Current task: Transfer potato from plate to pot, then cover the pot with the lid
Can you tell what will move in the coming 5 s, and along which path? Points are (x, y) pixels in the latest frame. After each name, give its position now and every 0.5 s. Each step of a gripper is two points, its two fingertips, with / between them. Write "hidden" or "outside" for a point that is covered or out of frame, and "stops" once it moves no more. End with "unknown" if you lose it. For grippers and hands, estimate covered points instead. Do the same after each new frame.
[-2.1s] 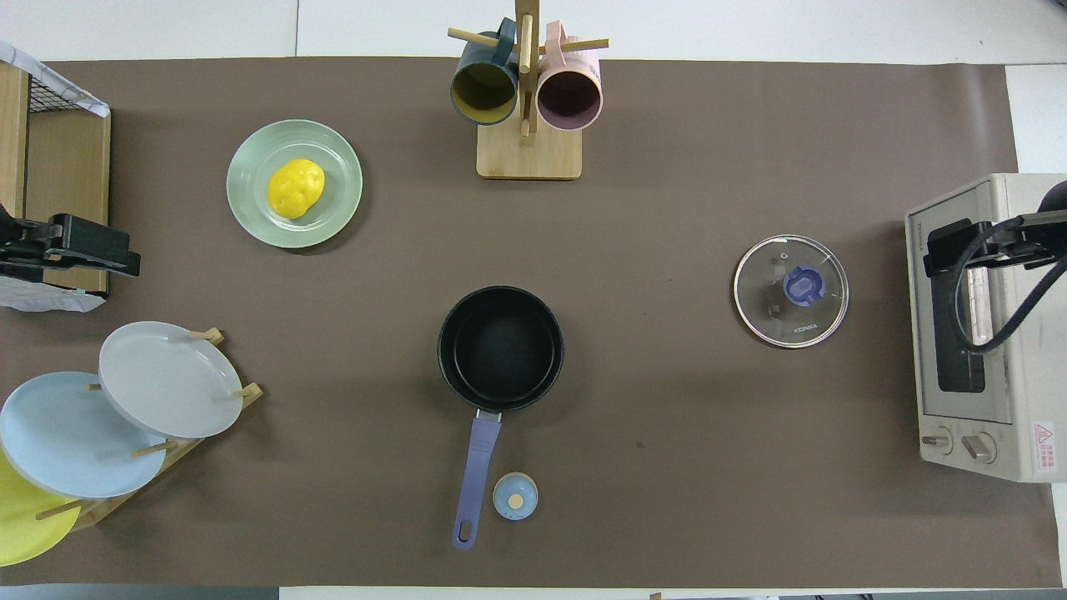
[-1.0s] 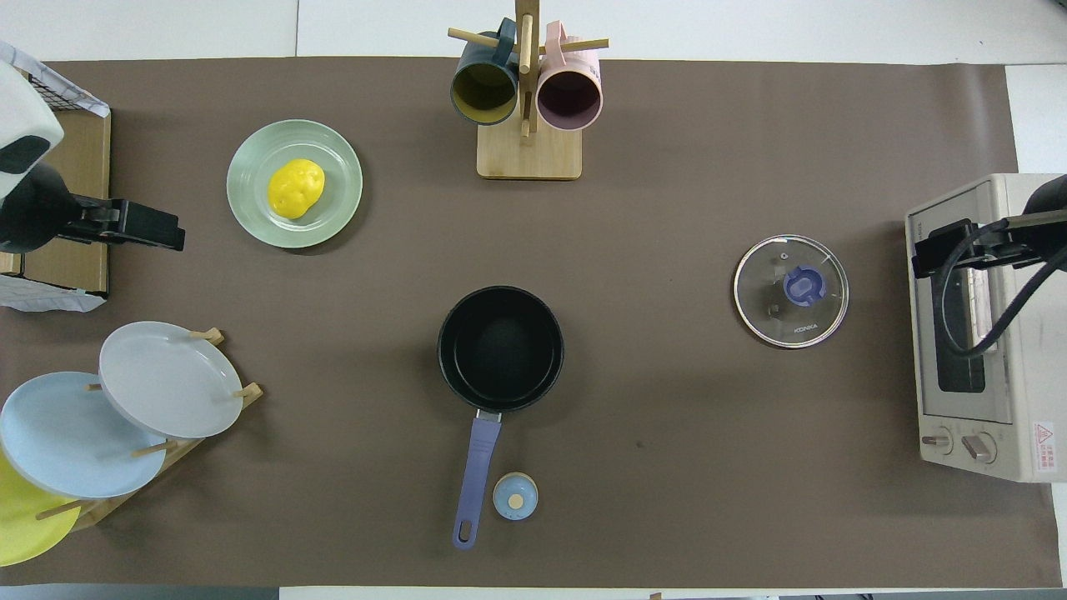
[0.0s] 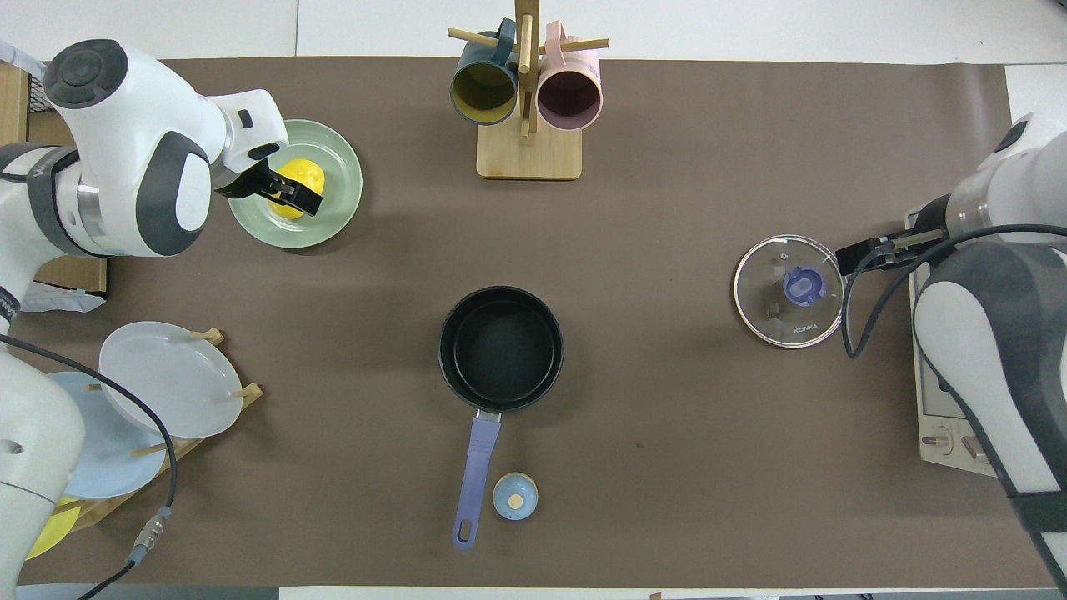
yellow potato: (295, 187) (295, 187) (295, 187) (292, 186) (284, 184) (322, 239) (428, 347) (497, 367) stops
glass lid with blue knob: (790, 292) (790, 292) (790, 292) (790, 292) (790, 292) (790, 290) (787, 281) (752, 270) (750, 263) stops
robot's left gripper: (310, 205)/(256, 184) (317, 195)/(265, 170) (315, 184)/(264, 158) (312, 183)/(279, 166) (298, 164)/(259, 154) (344, 217)/(294, 225) (449, 327)/(403, 336) (512, 341)/(469, 349) (515, 344)/(474, 350) (521, 354)/(481, 360) (519, 354)/(479, 358)
robot's right gripper: (916, 251)/(841, 265) (839, 267)/(779, 282) (828, 269)/(771, 289) (829, 276)/(772, 295) (824, 278)/(774, 294) (817, 280)/(778, 293) (817, 267)/(776, 280) (780, 254)/(738, 268) (782, 243)/(738, 256) (772, 244)/(729, 258) (771, 243)/(728, 257)

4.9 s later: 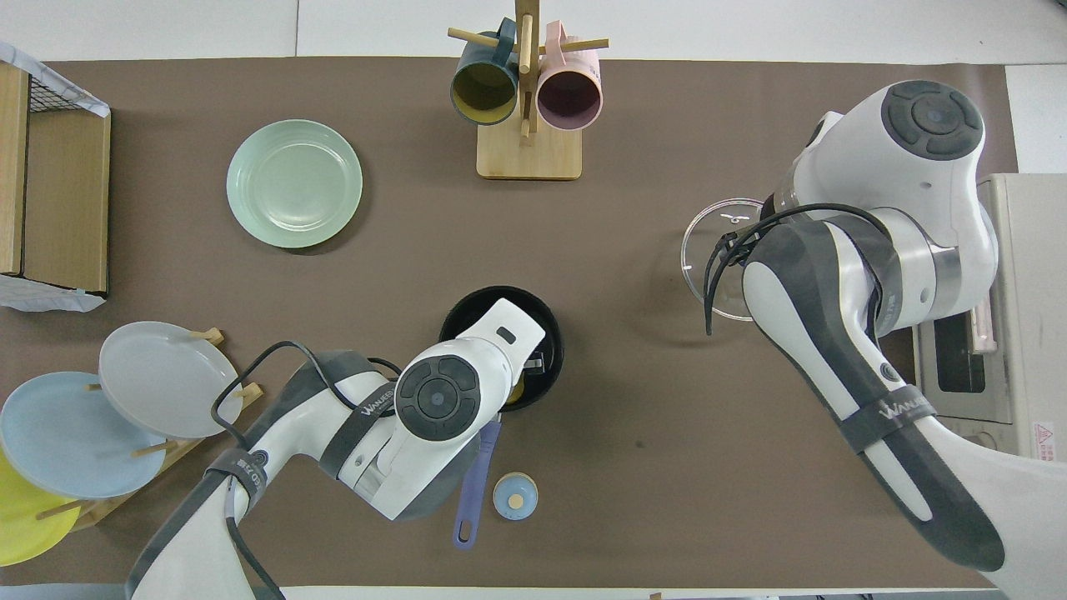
glass lid with blue knob: (744, 260) (740, 260) (704, 267) (556, 308) (507, 338) hidden (500, 348) stops
robot's left gripper: (520, 355)/(480, 359) (528, 349)/(468, 355) (412, 268)/(334, 284) (163, 258)/(70, 260) (120, 292)/(28, 286) (110, 301)/(15, 298) (121, 283)/(26, 282) (112, 265)/(16, 265) (94, 258)/outside stops
robot's right gripper: (771, 243)/(728, 257) (770, 243)/(727, 257) (736, 252)/(690, 262) (581, 298)/(531, 302) (516, 343)/(469, 347) (516, 354)/(469, 357) (518, 349)/(472, 354) (519, 345)/(473, 350) (522, 340)/(469, 346) (548, 321)/(479, 328) (709, 236)/(622, 249)

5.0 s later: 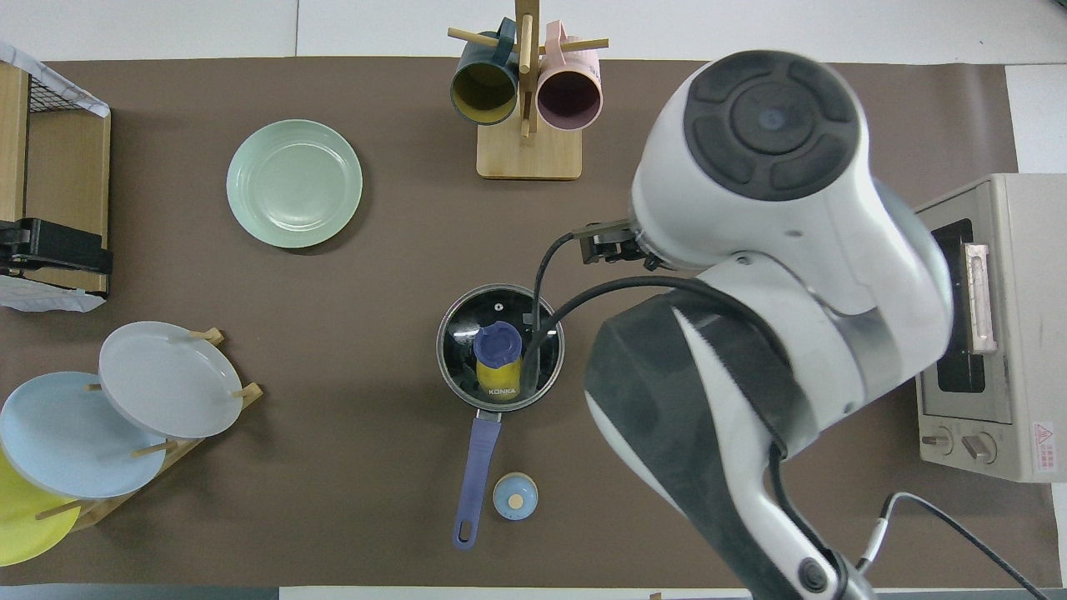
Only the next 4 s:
robot's left gripper: (98, 260)/(1, 261) (99, 260)/(3, 261) (101, 265)/(6, 267) (103, 273)/(7, 275) (99, 281)/(4, 283) (98, 282)/(2, 284) (88, 286)/outside (91, 307)/outside (94, 311)/outside
robot's right gripper: (700, 238)/(613, 251) (920, 219)/(822, 238) (983, 219)/(884, 232) (995, 221)/(895, 232) (1021, 234)/(922, 240) (1042, 266)/(943, 272) (1031, 264)/(933, 271) stops

